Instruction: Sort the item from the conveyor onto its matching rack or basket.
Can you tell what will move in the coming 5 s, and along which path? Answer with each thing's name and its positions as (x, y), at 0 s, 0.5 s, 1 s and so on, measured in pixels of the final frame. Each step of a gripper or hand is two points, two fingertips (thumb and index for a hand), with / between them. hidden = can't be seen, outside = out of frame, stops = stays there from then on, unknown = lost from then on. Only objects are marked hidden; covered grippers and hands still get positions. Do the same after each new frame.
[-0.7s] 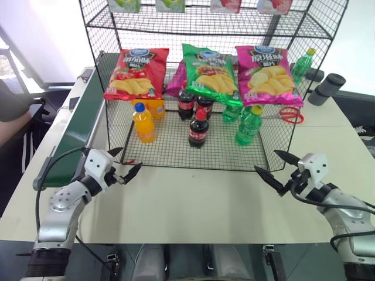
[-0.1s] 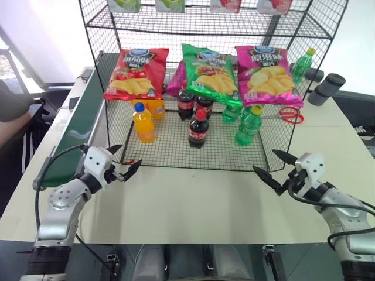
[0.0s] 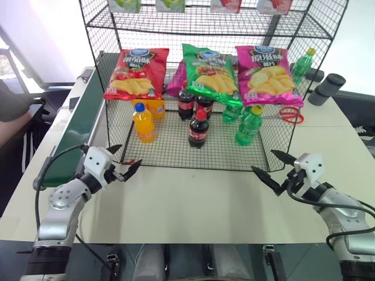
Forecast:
cola bottle with red cap: (198, 129) (198, 129) (198, 129) (195, 133) (153, 127) (9, 61) (43, 60) (77, 58) (95, 61) (87, 71) (80, 84)
left gripper: (122, 145)/(142, 159) (122, 147)/(142, 161) (121, 149)/(141, 162) (121, 150)/(141, 163) (124, 150)/(144, 163) (125, 148)/(146, 160) (97, 145)/(122, 151) (69, 142)/(97, 142) (52, 139)/(83, 136) stops
right gripper: (270, 150)/(251, 166) (268, 151)/(249, 167) (266, 152)/(247, 167) (265, 151)/(246, 167) (264, 149)/(244, 165) (262, 146)/(242, 162) (245, 145)/(226, 162) (228, 145)/(210, 163) (212, 147)/(196, 166) (204, 151)/(189, 172) (202, 150)/(188, 172)
human hand: outside outside outside (192, 116)/(206, 114) (146, 107)/(159, 108) (2, 34)/(15, 42) (11, 38)/(24, 43) (20, 43)/(33, 44) (25, 45)/(39, 45) outside outside

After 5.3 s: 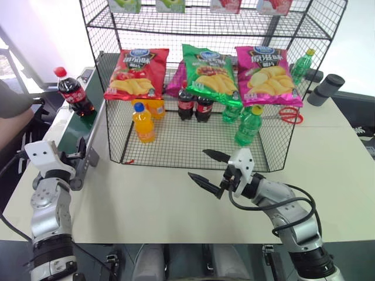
cola bottle with red cap: (76, 94) (66, 114) (55, 135) (46, 125) (142, 146) (193, 157) (197, 152) (200, 138) (198, 129) stops
left gripper: (53, 140)/(83, 136) (51, 139)/(81, 135) (52, 141)/(78, 136) (45, 132)/(69, 128) (139, 148)/(157, 162) (192, 154)/(199, 178) (180, 150)/(191, 172) (152, 145)/(170, 162) (139, 144)/(158, 159) (136, 144)/(155, 159) (132, 143)/(151, 159)
right gripper: (202, 150)/(187, 173) (202, 152)/(187, 174) (200, 152)/(186, 174) (200, 153)/(186, 175) (196, 150)/(184, 174) (199, 144)/(181, 168) (202, 142)/(187, 160) (206, 132)/(191, 144) (214, 129)/(199, 139) (235, 138)/(218, 152) (256, 146)/(238, 165)

